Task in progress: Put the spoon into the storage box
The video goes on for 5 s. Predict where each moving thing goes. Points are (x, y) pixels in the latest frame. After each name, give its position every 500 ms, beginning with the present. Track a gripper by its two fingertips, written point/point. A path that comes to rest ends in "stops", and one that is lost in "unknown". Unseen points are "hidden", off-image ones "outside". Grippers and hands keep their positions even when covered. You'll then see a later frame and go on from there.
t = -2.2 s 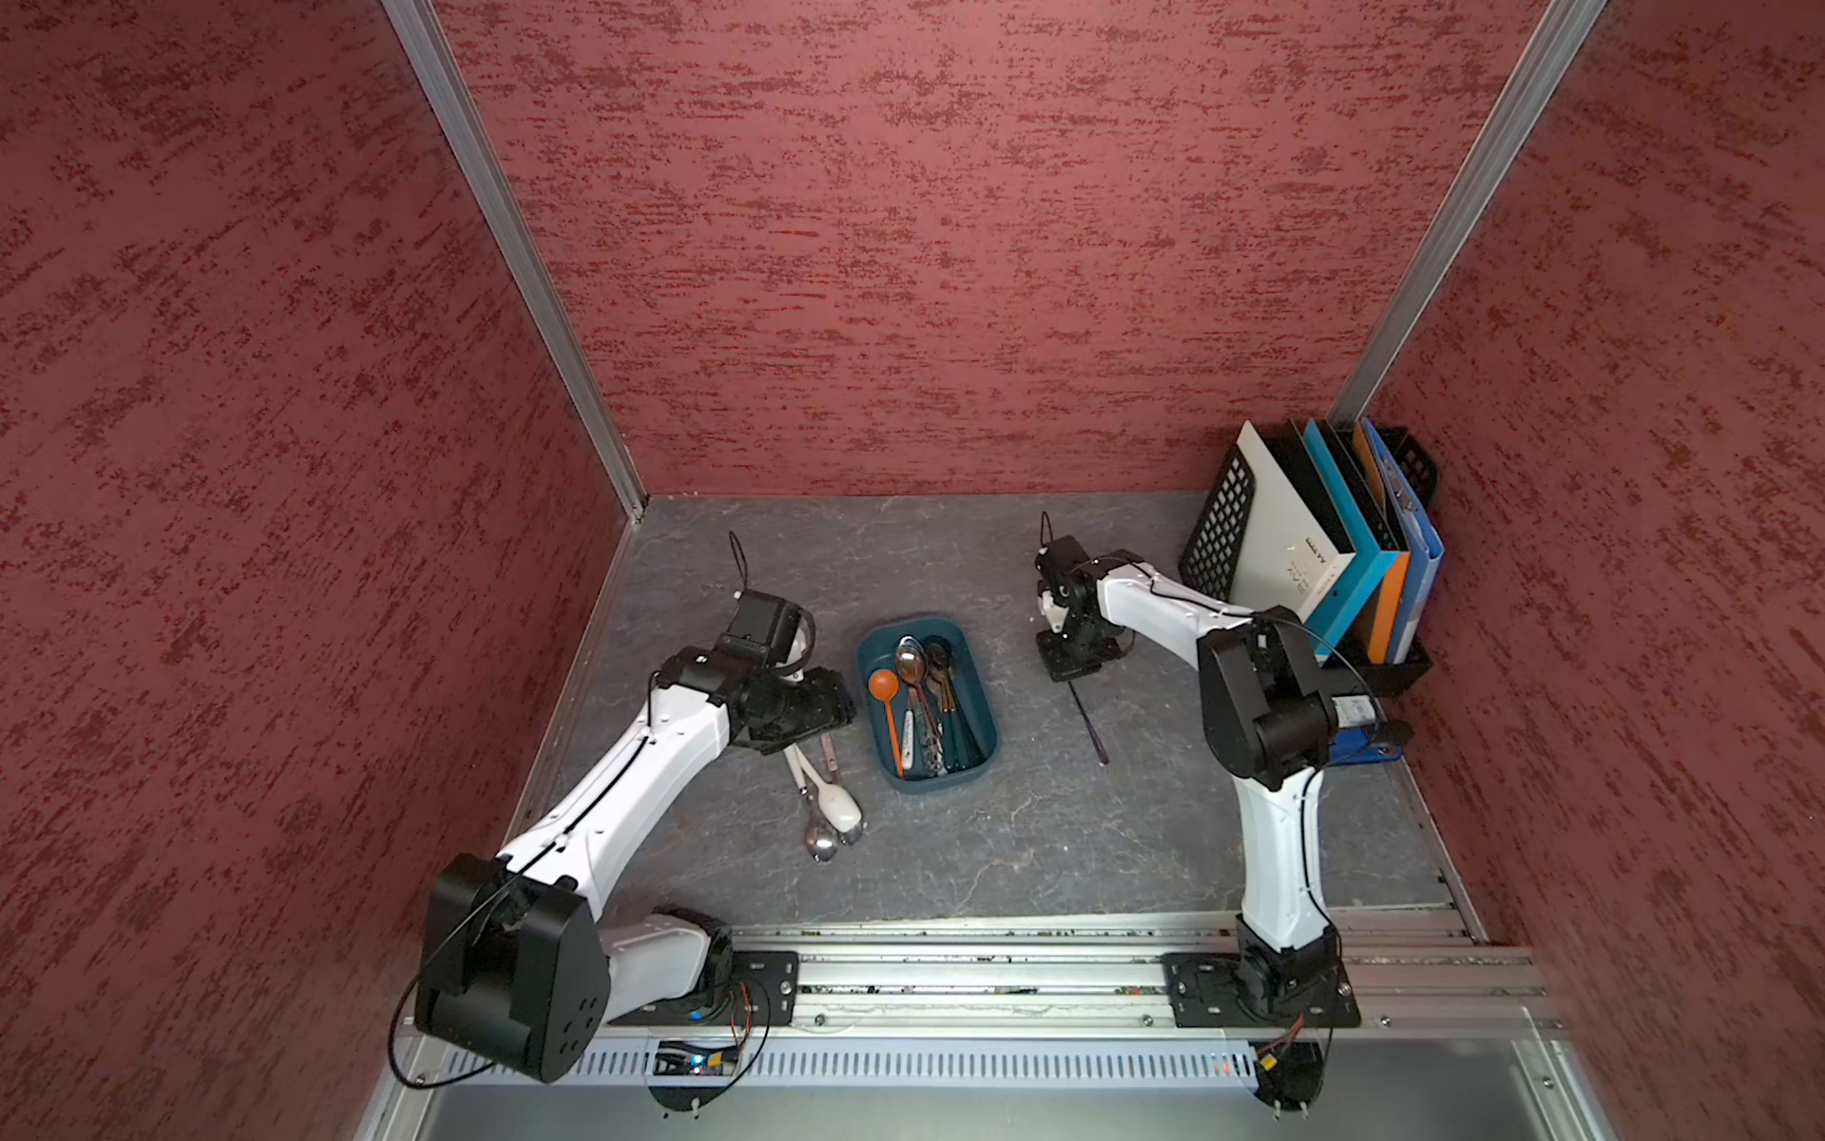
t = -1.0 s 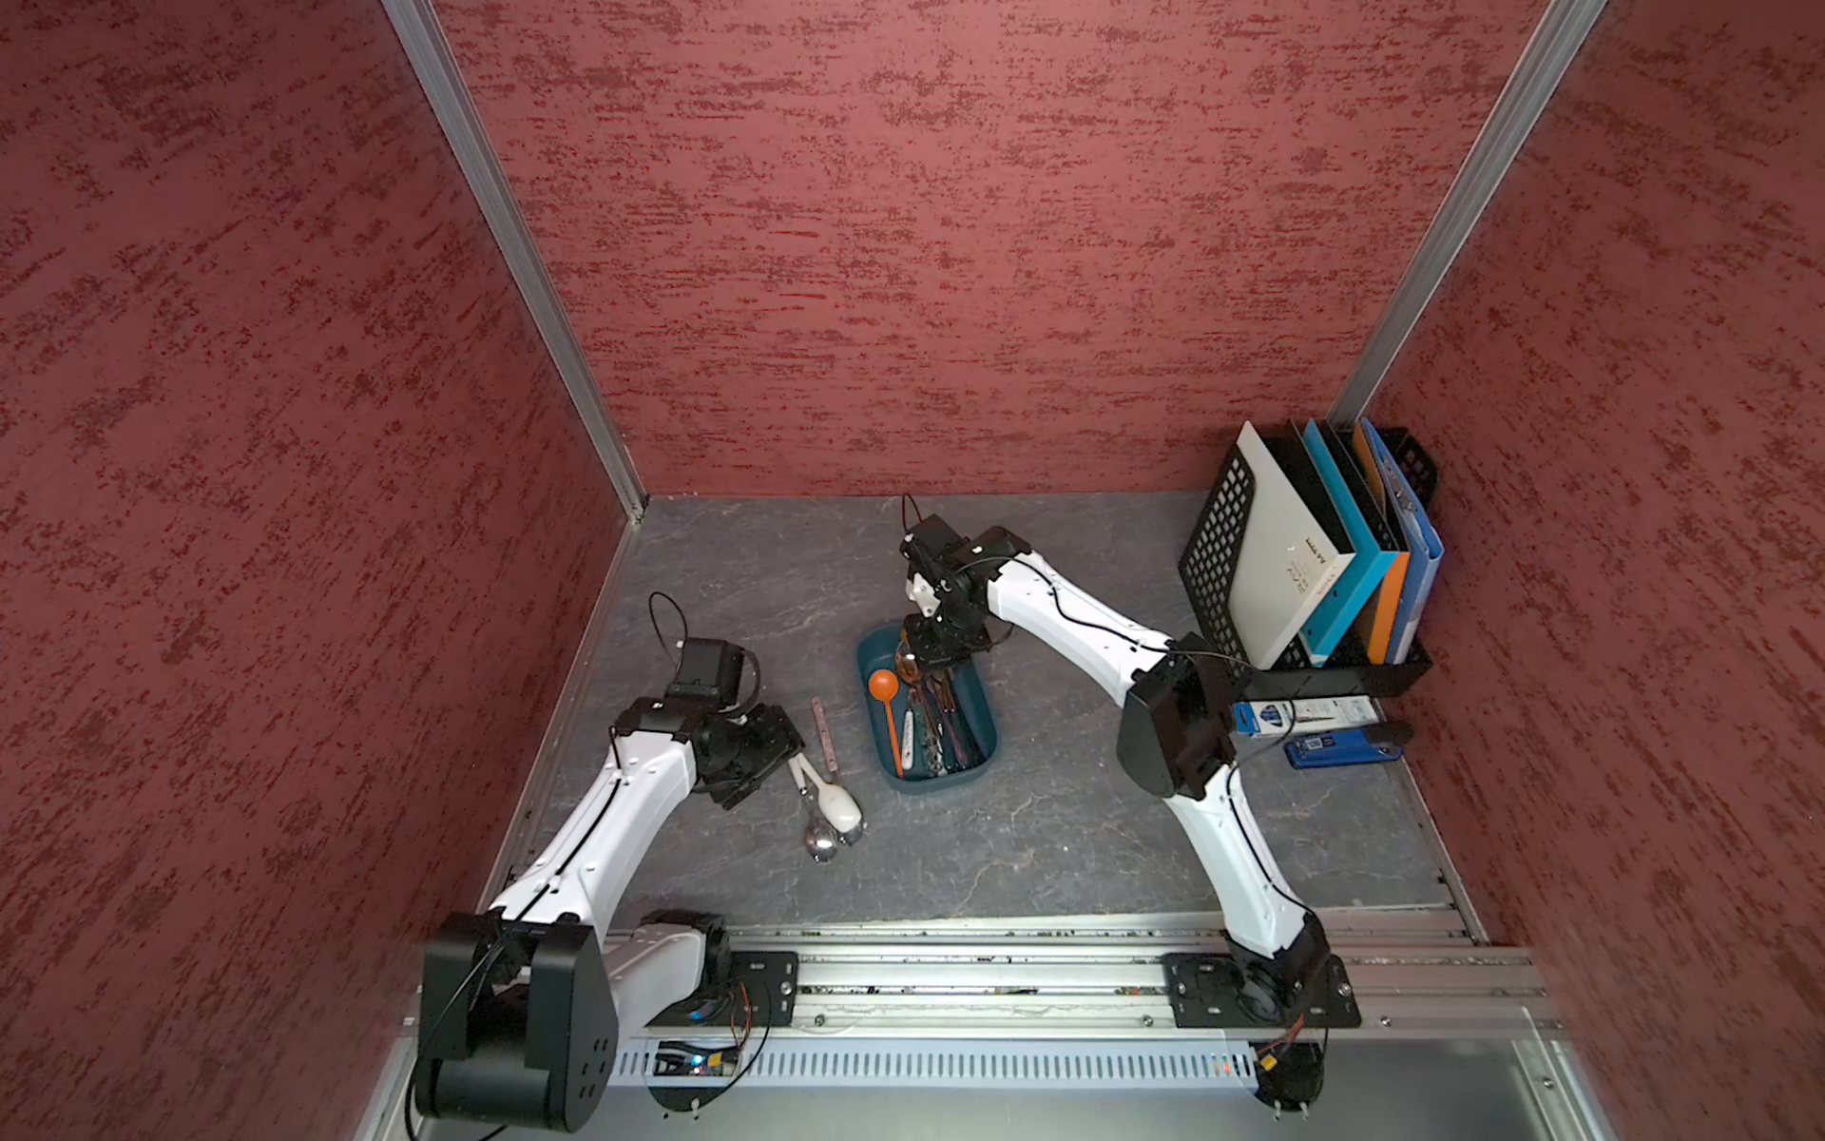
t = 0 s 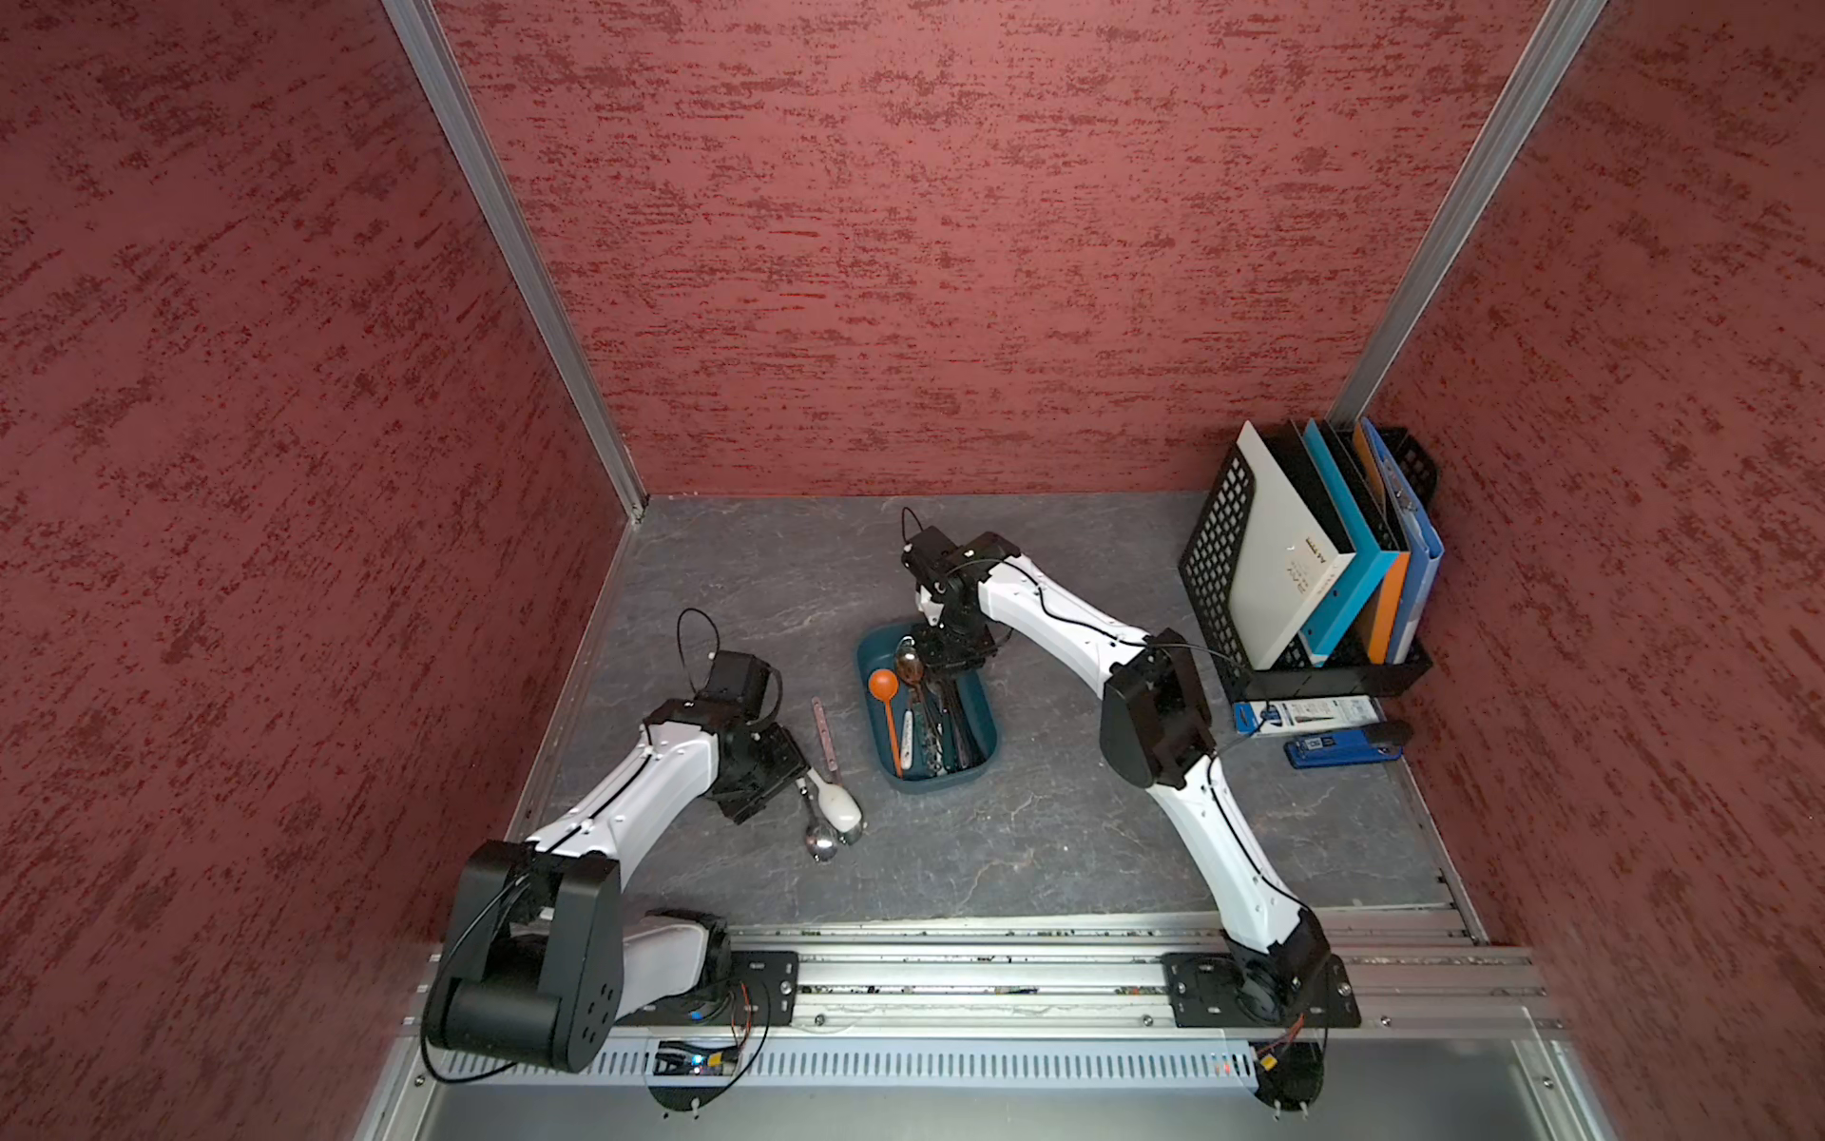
white-handled steel spoon: (810, 804) (810, 795) (810, 793) (805, 795) (802, 800) (801, 799) (804, 762) (845, 685) (898, 629) (924, 613) (936, 613)
robot's left gripper: (764, 802)/(802, 773) (769, 793)/(803, 768) (773, 776)/(806, 753) (781, 774)/(803, 760) (783, 773)/(797, 765) (784, 773)/(794, 768) (777, 736)/(784, 730) (816, 657)/(821, 650) (870, 619)/(874, 612) (910, 612)/(912, 605) (924, 613)/(926, 606)
robot's right gripper: (934, 675)/(953, 672) (946, 663)/(964, 659) (951, 665)/(968, 661) (952, 665)/(967, 662) (952, 665)/(967, 662) (952, 667)/(967, 663) (948, 662)/(964, 660) (931, 646)/(952, 656) (950, 630)/(962, 651) (947, 608)/(956, 632) (953, 611)/(960, 633)

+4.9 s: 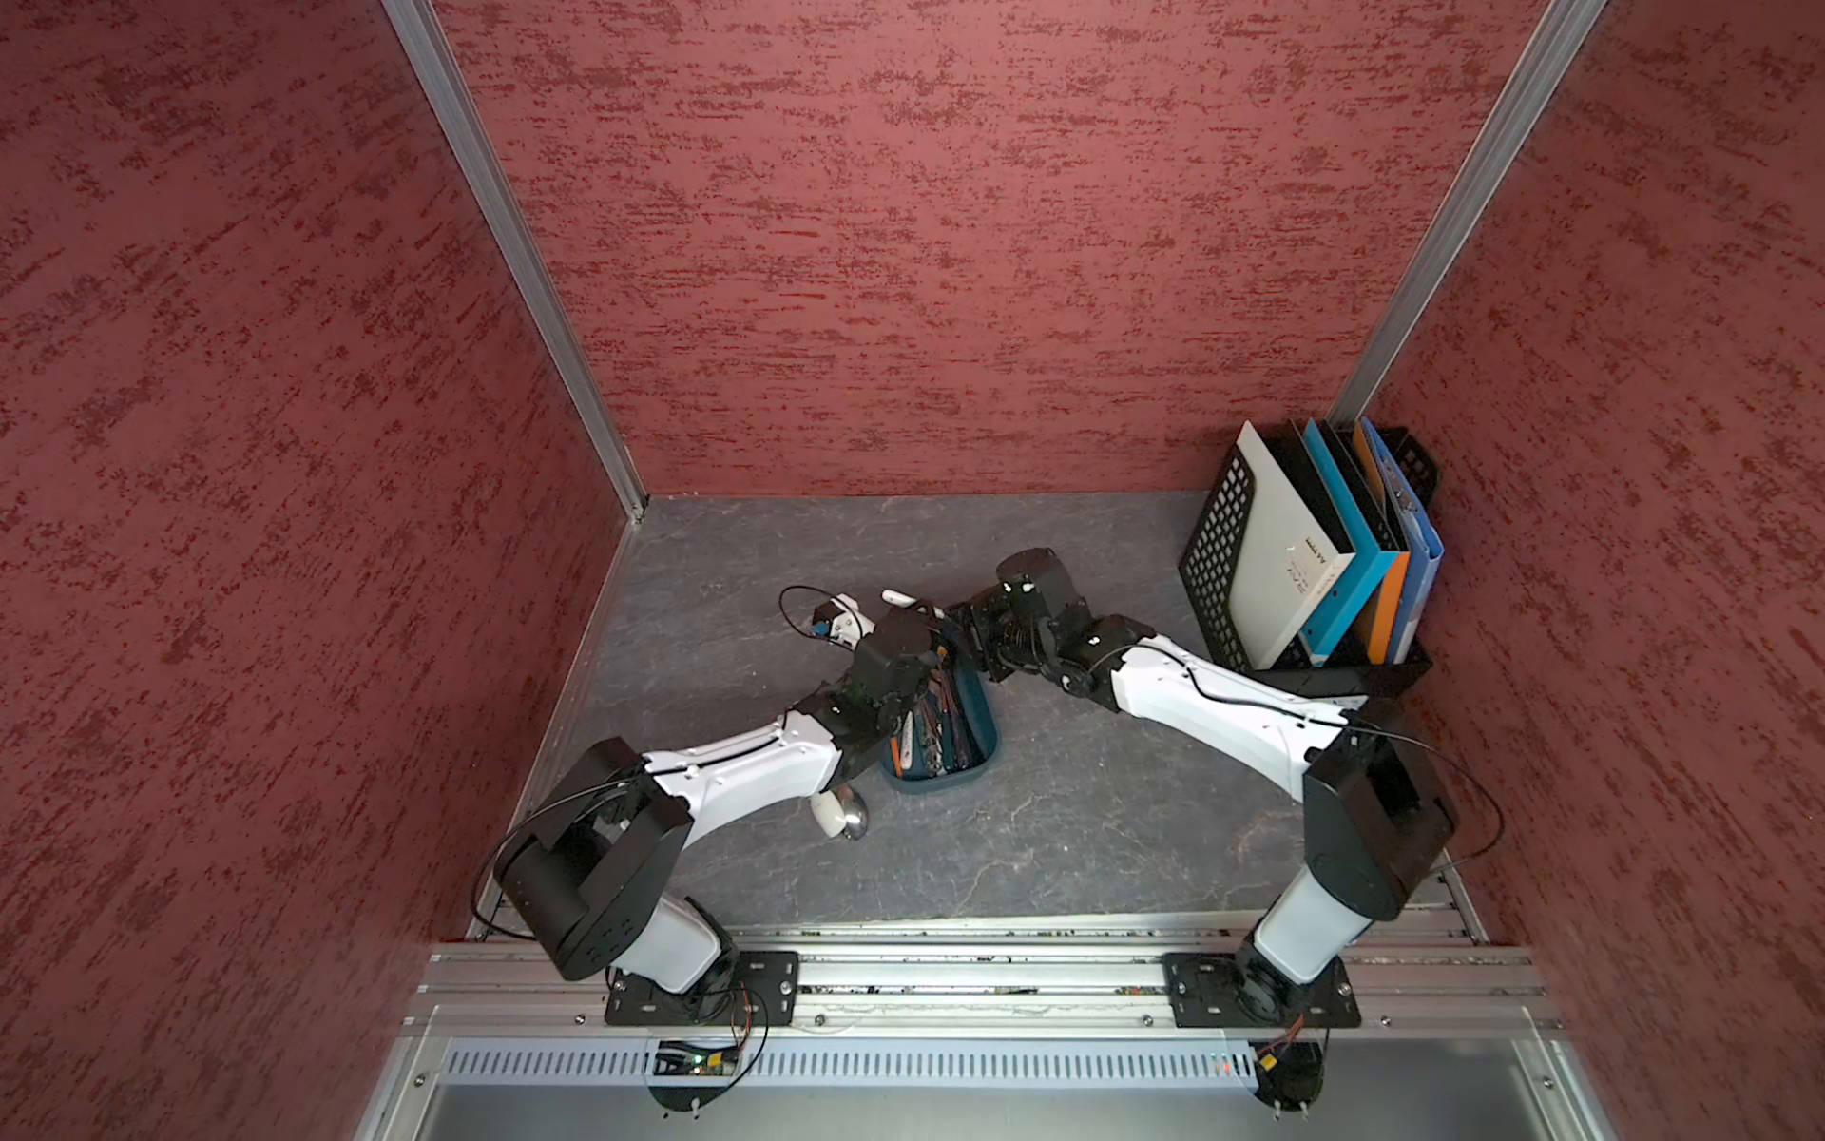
white-handled steel spoon: (935, 613) (938, 613) (945, 615) (952, 616) (957, 614) (963, 602) (960, 629) (955, 666) (950, 703) stops
robot's left gripper: (925, 609)/(927, 603) (927, 612)/(928, 606) (935, 613)/(937, 607) (942, 617)/(943, 611) (941, 635)/(955, 601) (855, 620)/(890, 583) (785, 662)/(831, 625) (773, 731)/(823, 696) (770, 764)/(816, 732) (777, 775)/(818, 746) (779, 783)/(819, 758)
robot's right gripper: (951, 609)/(958, 632) (959, 610)/(964, 627) (959, 597)/(963, 622) (967, 604)/(967, 614) (970, 602)/(970, 606) (982, 589)/(982, 593) (944, 582)/(945, 586) (938, 634)/(941, 636) (940, 696)/(943, 696) (949, 698)/(953, 697) (936, 696)/(960, 690)

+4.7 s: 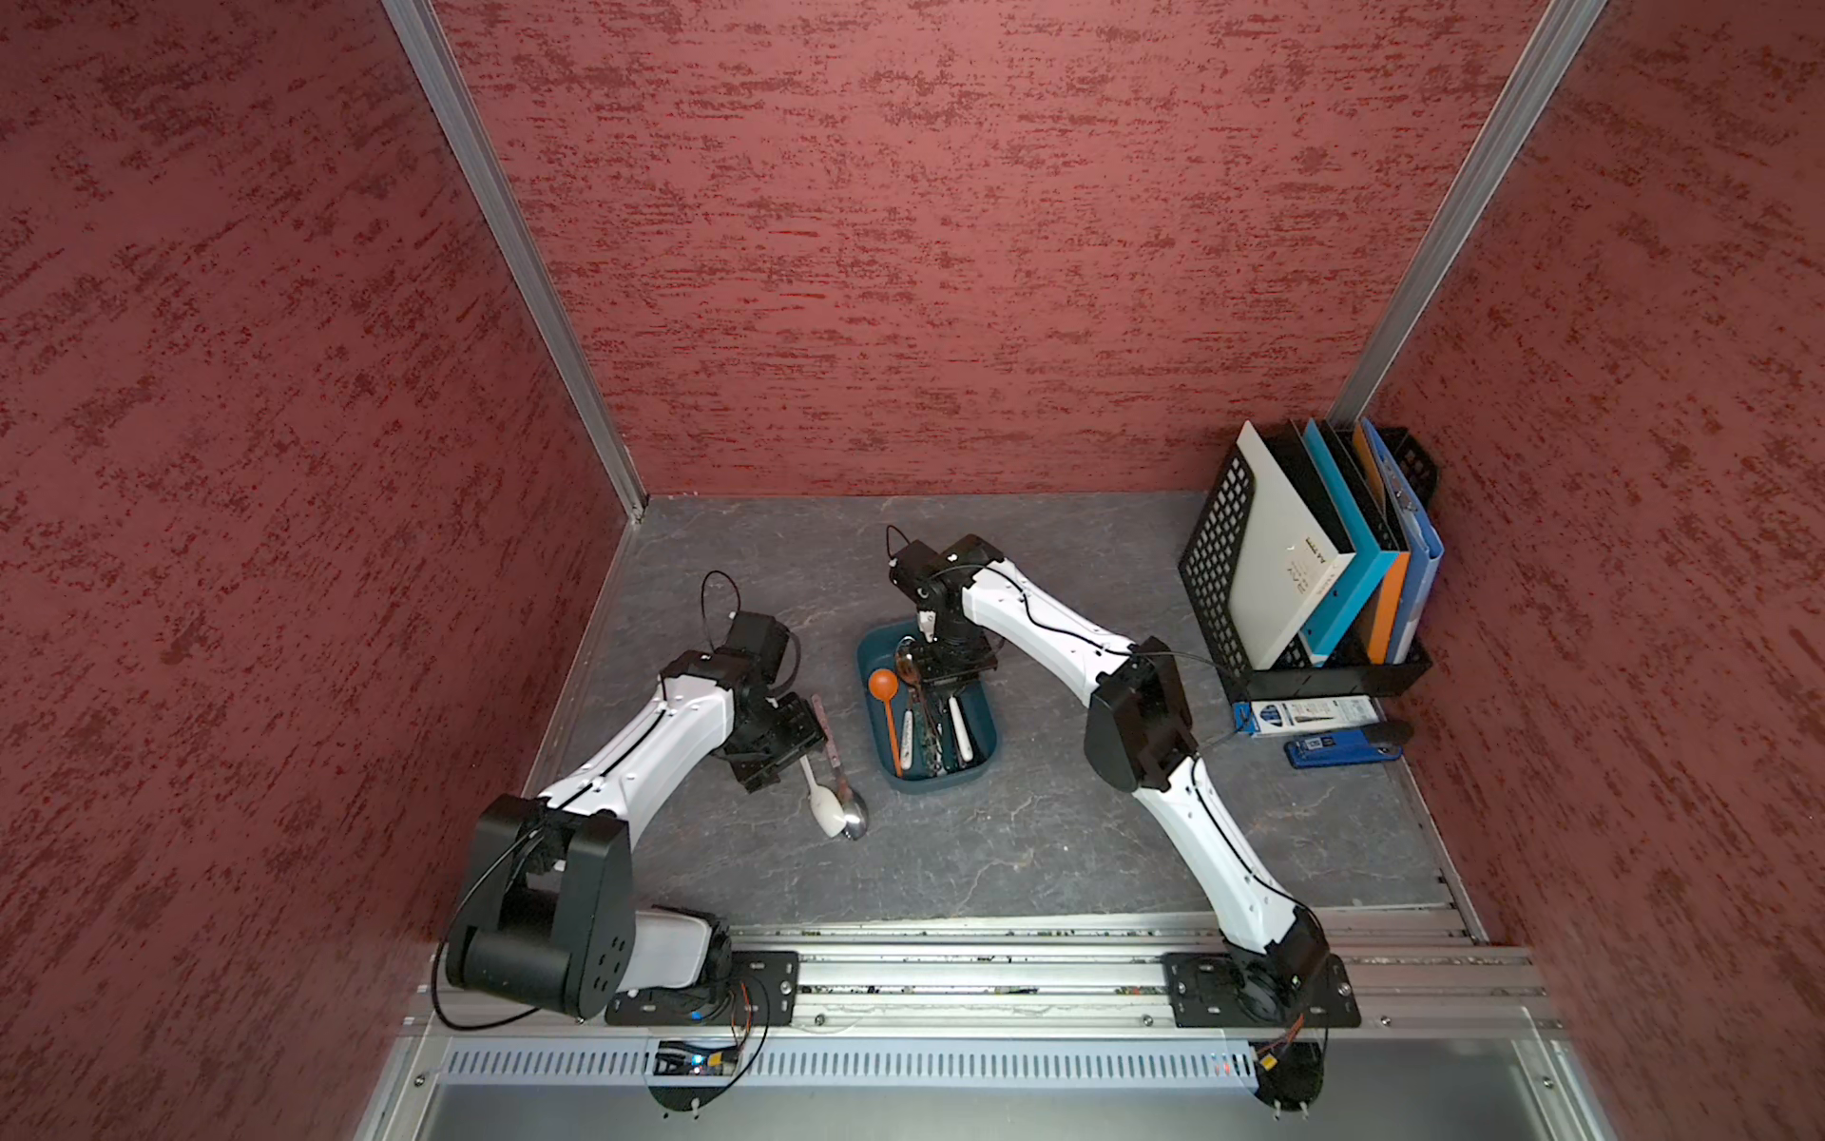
white plastic spoon: (816, 790) (816, 790) (812, 792) (810, 793) (813, 776) (830, 750) (844, 745) (851, 735) (857, 726) (865, 723) (898, 710)
robot's left gripper: (779, 776)/(819, 748) (781, 784)/(819, 760) (792, 778)/(814, 766) (795, 777)/(801, 774) (798, 759)/(802, 755) (819, 737)/(821, 734) (829, 733)/(830, 731) (843, 718)/(844, 716) (852, 716)/(853, 714) (831, 714)/(857, 671) (844, 696)/(891, 710)
robot's right gripper: (948, 695)/(953, 694) (934, 688)/(960, 682) (941, 656)/(968, 650) (943, 659)/(969, 653) (934, 668)/(959, 664) (911, 721)/(932, 716) (877, 746)/(887, 722) (871, 762)/(876, 737) (872, 743)/(873, 738) (879, 741)/(879, 739) (930, 709)/(931, 708)

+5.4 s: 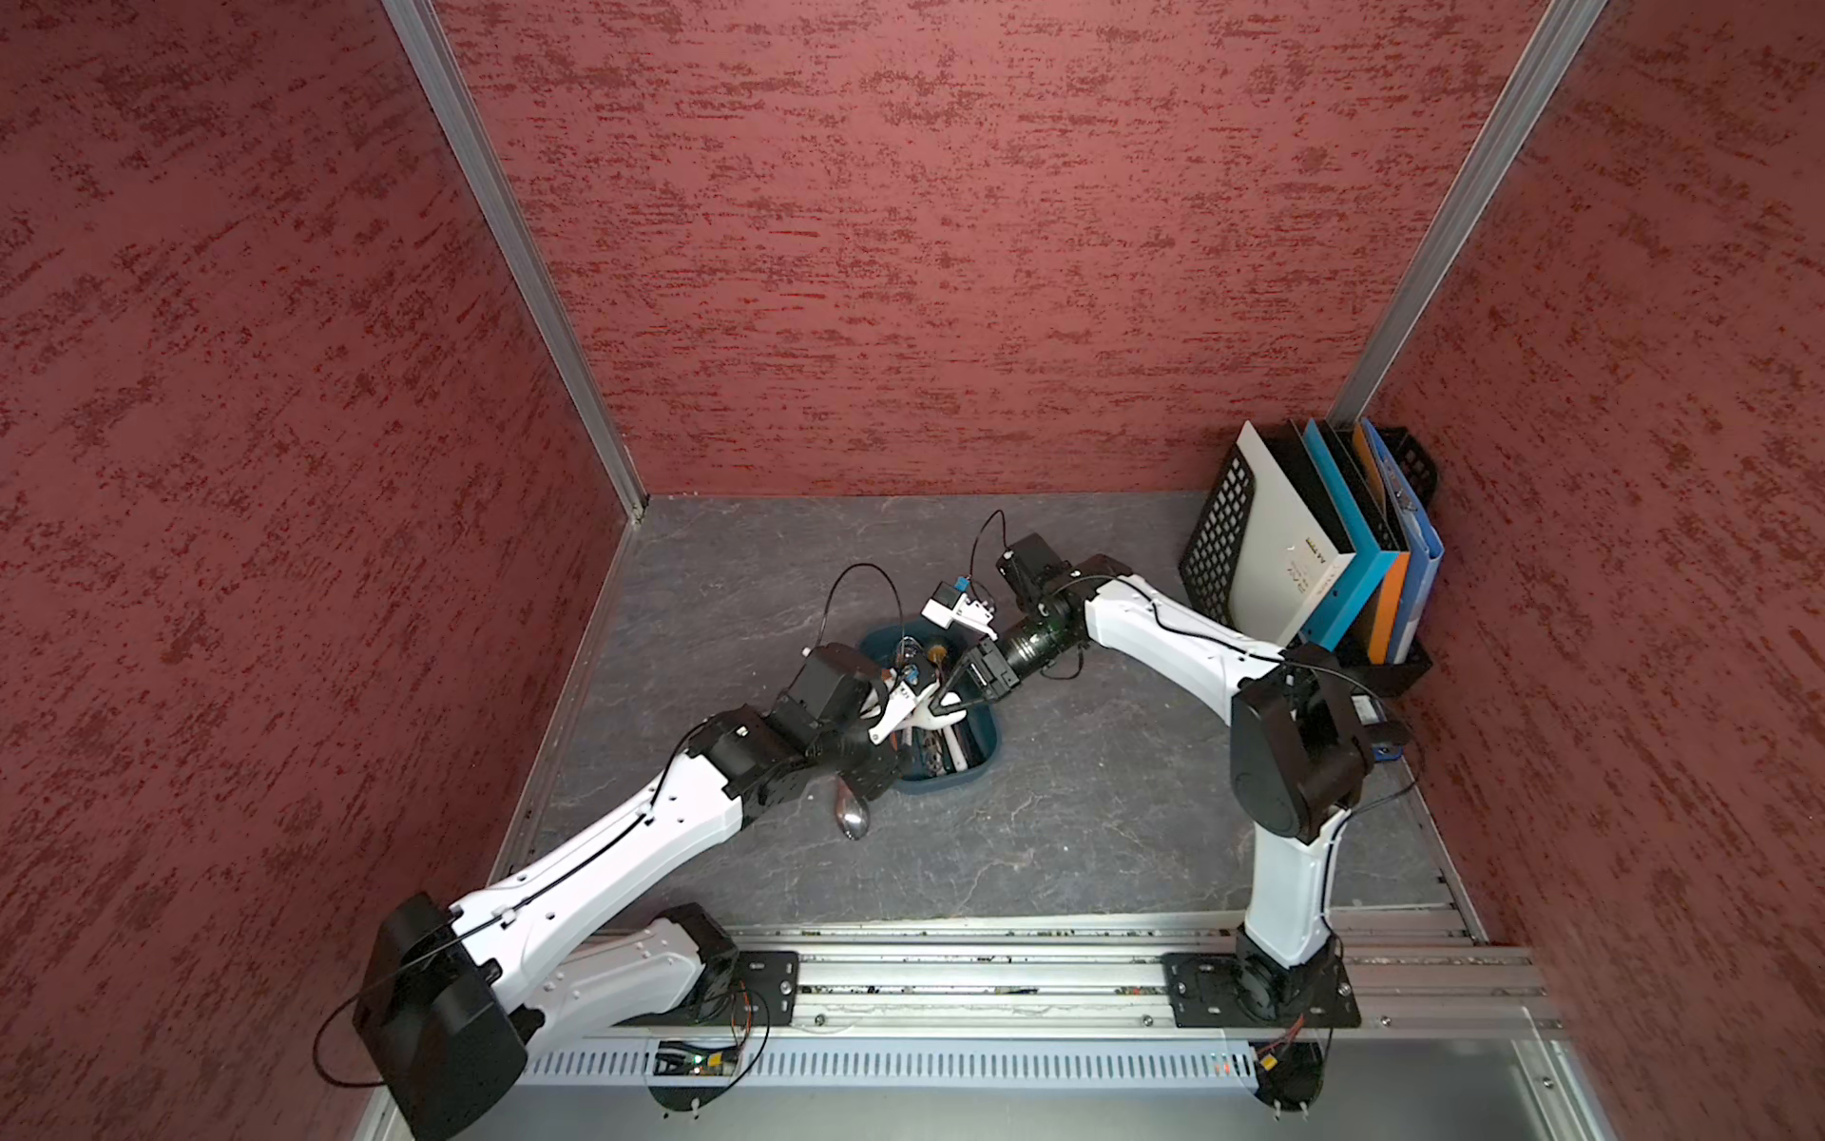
white plastic spoon: (921, 719) (923, 724) (929, 729) (915, 757) (907, 718) (907, 707) stops
robot's left gripper: (879, 710)/(912, 755) (906, 723)/(915, 738) (922, 741)/(926, 748) (939, 740)/(941, 741) (914, 690)/(917, 691) (902, 700)/(911, 701) (855, 691)/(893, 689) (805, 764)/(841, 753) (819, 782)/(847, 771) (838, 774)/(845, 772) (819, 767)/(827, 767)
robot's right gripper: (934, 709)/(935, 709) (937, 710)/(937, 710) (933, 702)/(937, 706) (957, 615)/(977, 625) (1005, 621)/(1033, 632) (1012, 648)/(1043, 655) (1010, 658)/(1043, 661) (1016, 668)/(1049, 667) (1023, 666)/(1056, 659) (1022, 665)/(1051, 658) (1022, 699)/(1043, 679)

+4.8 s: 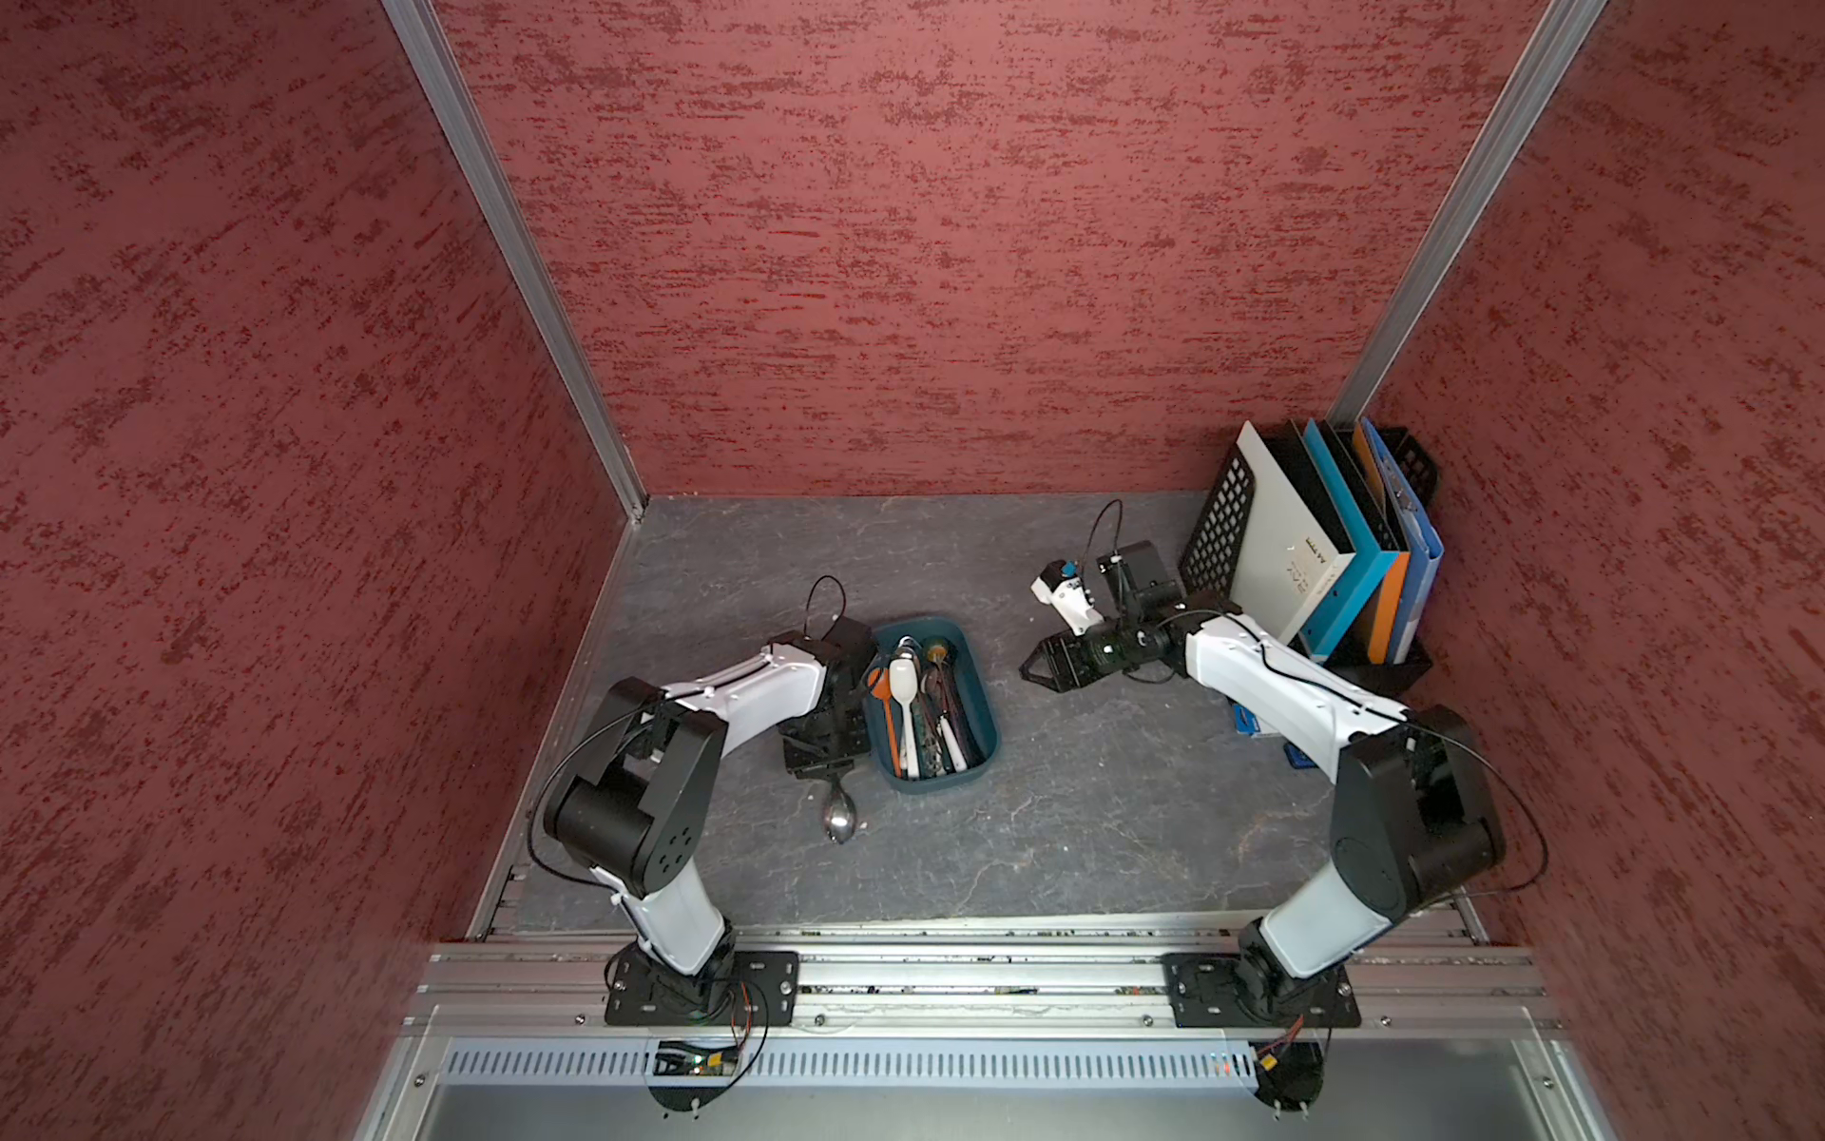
pink-handled steel spoon: (835, 784) (827, 762) (881, 743) (917, 733) (929, 735) (934, 736) (940, 734) (942, 731) (934, 698) (934, 653) (938, 642)
robot's left gripper: (830, 775)/(837, 774) (830, 745)/(837, 746) (894, 716)/(900, 720) (918, 733)/(922, 739) (930, 736)/(934, 743) (933, 739)/(936, 746) (935, 739)/(938, 746) (935, 737)/(938, 744) (918, 650)/(954, 676) (911, 677)/(952, 655) (931, 676)/(955, 630)
robot's right gripper: (1020, 675)/(1047, 663) (1009, 693)/(1026, 675) (984, 677)/(1000, 674) (990, 698)/(1002, 698) (995, 698)/(1005, 699) (994, 706)/(1000, 709) (994, 711)/(997, 712) (989, 704)/(991, 705) (981, 684)/(983, 685) (991, 644)/(993, 645) (990, 633)/(992, 633)

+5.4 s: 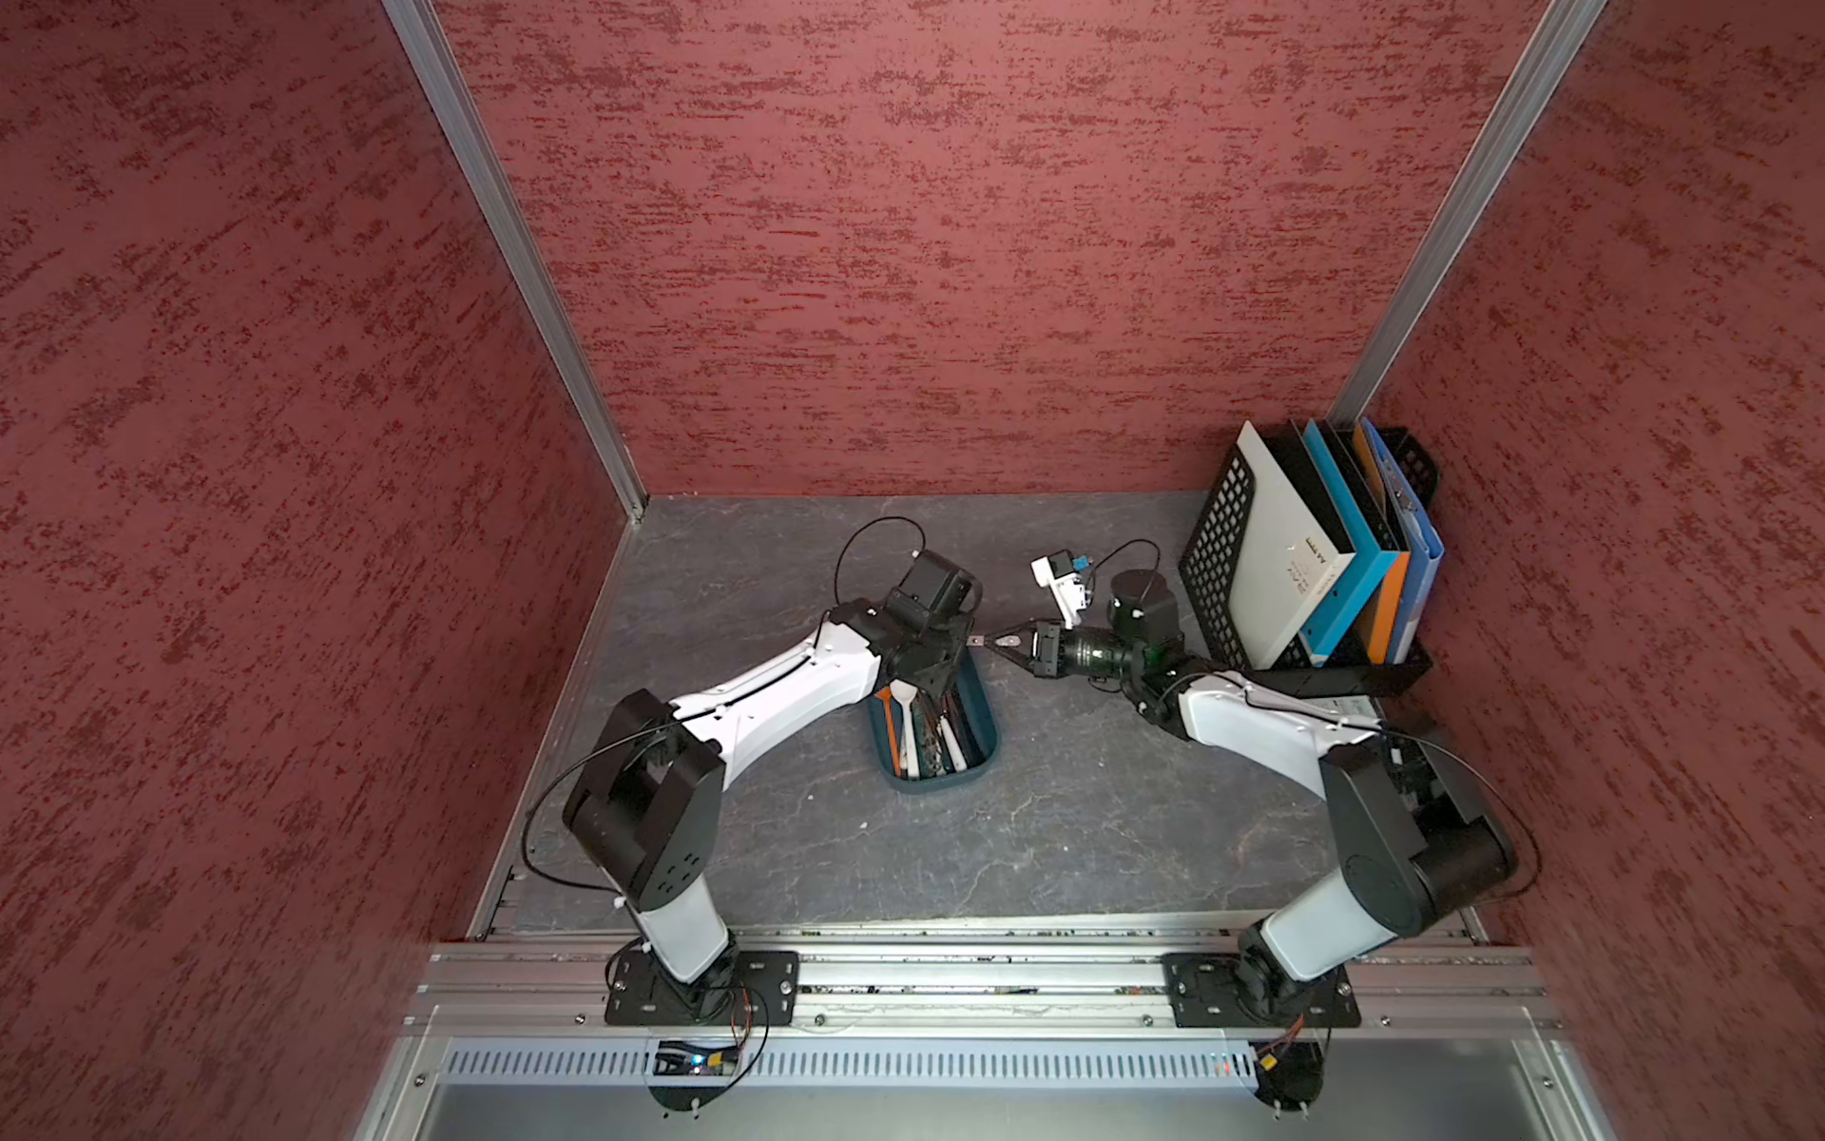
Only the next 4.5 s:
pink-handled steel spoon: (941, 639) (938, 645) (943, 669) (938, 703) (938, 718) stops
robot's left gripper: (949, 663)/(960, 630) (962, 636)/(965, 629) (957, 672)/(962, 667) (954, 733)/(959, 729) (938, 744)/(965, 729) (936, 726)/(964, 715) (945, 732)/(952, 729) (942, 719)/(949, 716) (932, 726)/(958, 717) (921, 681)/(967, 674)
robot's right gripper: (986, 640)/(987, 640) (982, 651)/(991, 650) (1023, 644)/(1040, 640) (1039, 668)/(1059, 664) (1043, 678)/(1064, 674) (1044, 676)/(1066, 670) (1044, 679)/(1067, 673) (1043, 683)/(1065, 678) (1041, 687)/(1064, 682) (1061, 674)/(1093, 666)

